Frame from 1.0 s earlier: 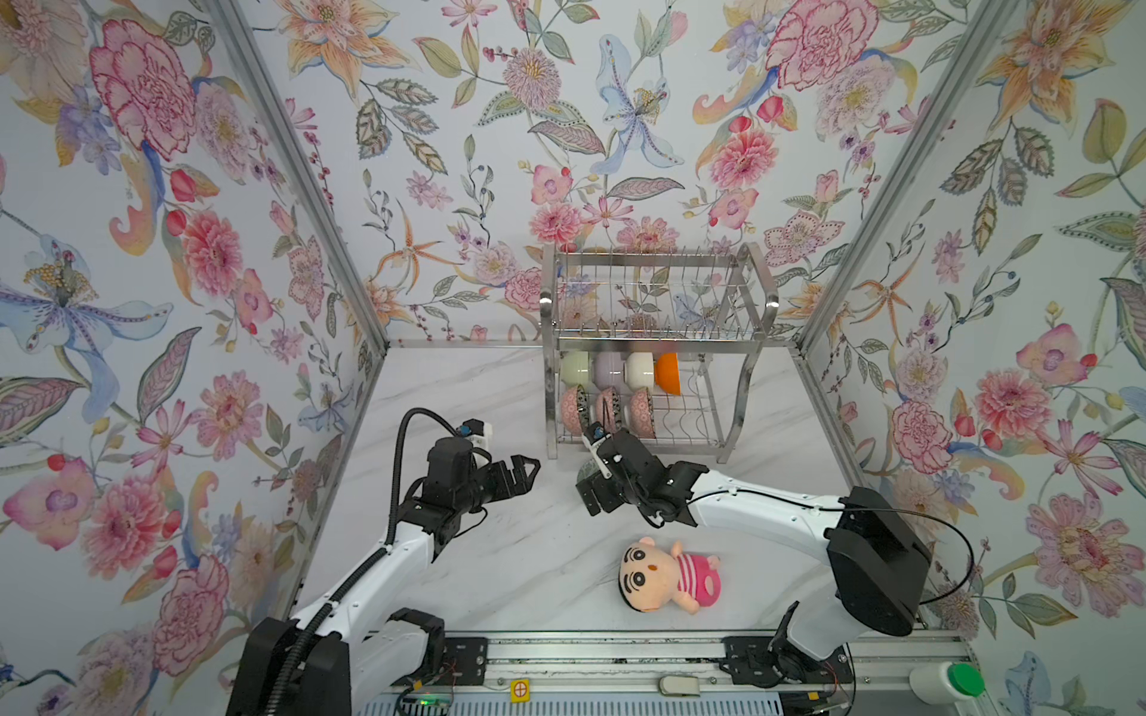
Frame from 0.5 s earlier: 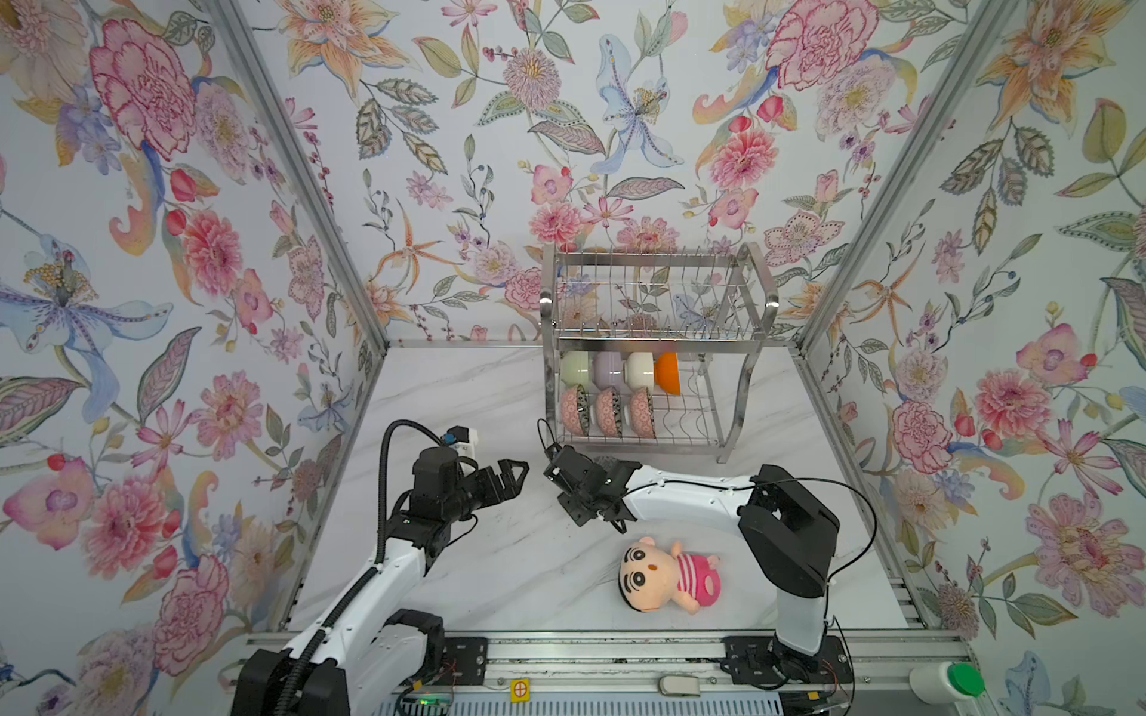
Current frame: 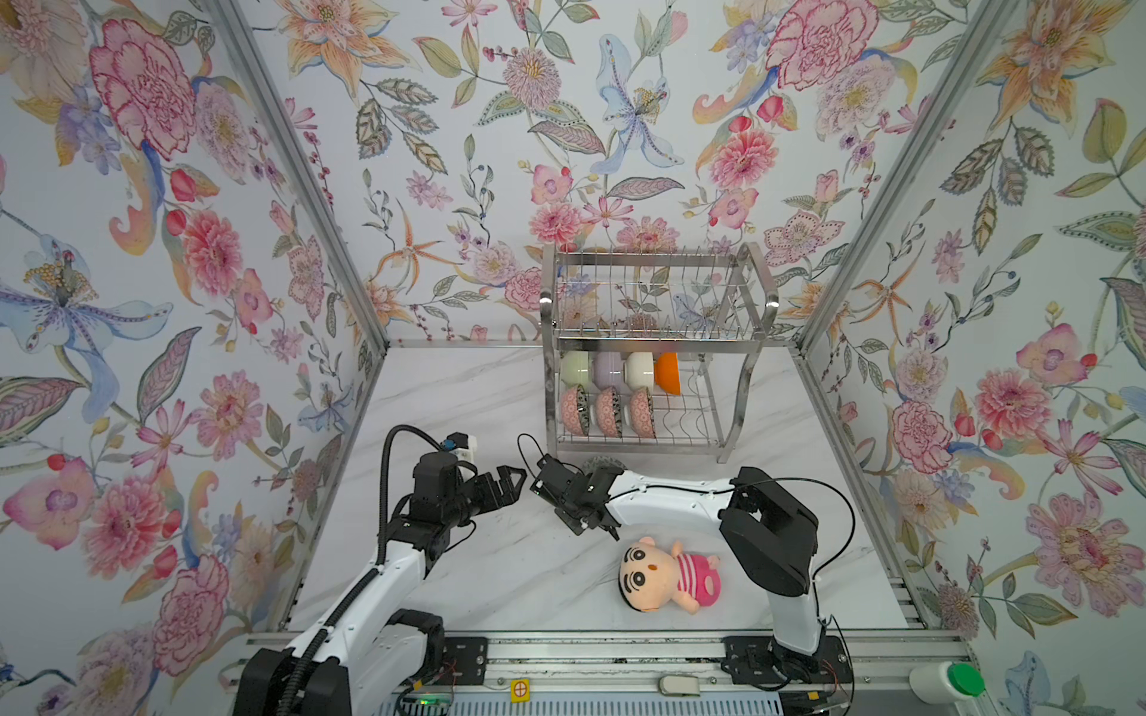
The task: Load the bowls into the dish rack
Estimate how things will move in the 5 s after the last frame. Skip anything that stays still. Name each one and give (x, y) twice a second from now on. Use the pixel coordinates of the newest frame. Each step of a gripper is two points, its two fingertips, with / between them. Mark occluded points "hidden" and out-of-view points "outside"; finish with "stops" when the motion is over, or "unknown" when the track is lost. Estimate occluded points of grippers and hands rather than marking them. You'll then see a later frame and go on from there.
robot's left gripper: (490, 484)/(524, 474) (499, 483)/(535, 476) (559, 455)/(597, 459) (604, 439)/(643, 446) (614, 430)/(654, 437) (612, 433)/(652, 441) (609, 434)/(650, 443) stops
robot's right gripper: (582, 500)/(583, 499) (588, 470)/(590, 469) (644, 436)/(646, 436) (677, 415)/(678, 415) (671, 413)/(672, 413) (663, 410)/(664, 411) (660, 405)/(660, 405) (663, 403)/(665, 403) (665, 405)/(669, 405) (669, 404)/(675, 405) (680, 410)/(689, 411)

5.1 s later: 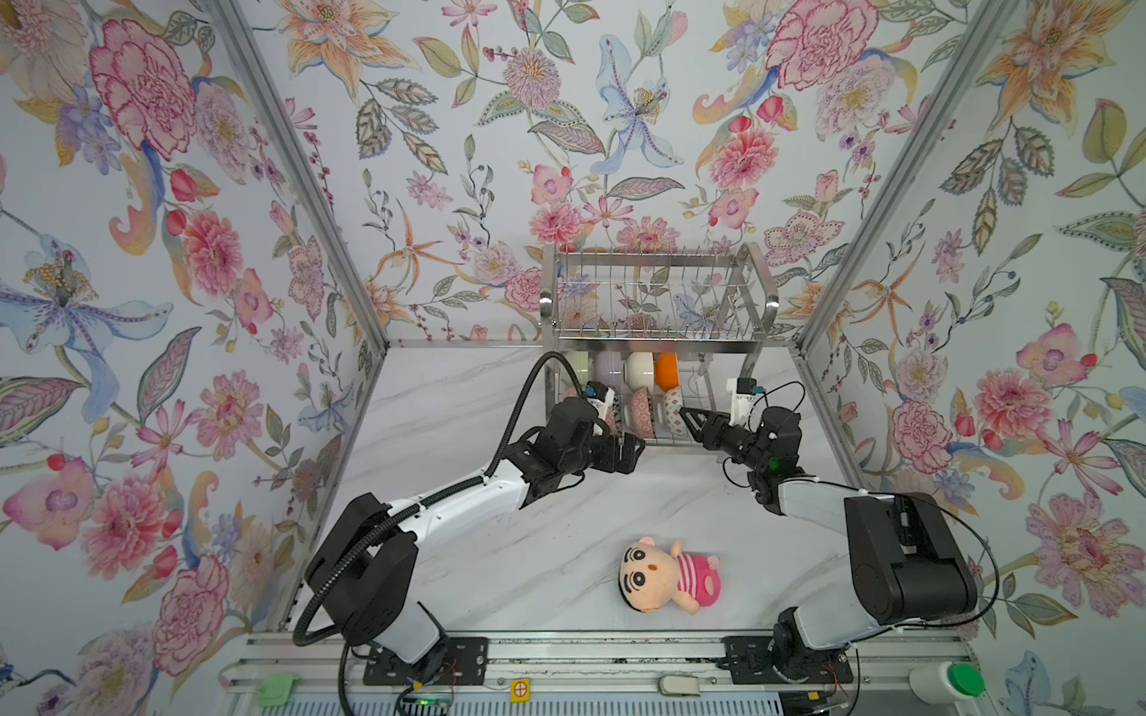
robot's left gripper: (603, 436)/(644, 445) (595, 435)/(638, 444) (525, 420)/(572, 429) (404, 434)/(454, 424) (376, 450)/(421, 435) (385, 439)/(431, 425) (401, 458)/(449, 451) (405, 447)/(453, 441) stops
robot's right gripper: (680, 410)/(691, 412) (680, 415)/(699, 415) (693, 428)/(728, 429) (751, 430)/(796, 447) (774, 452)/(820, 474) (778, 453)/(825, 475) (774, 454)/(821, 474) (770, 447)/(817, 465) (741, 442)/(791, 449) stops

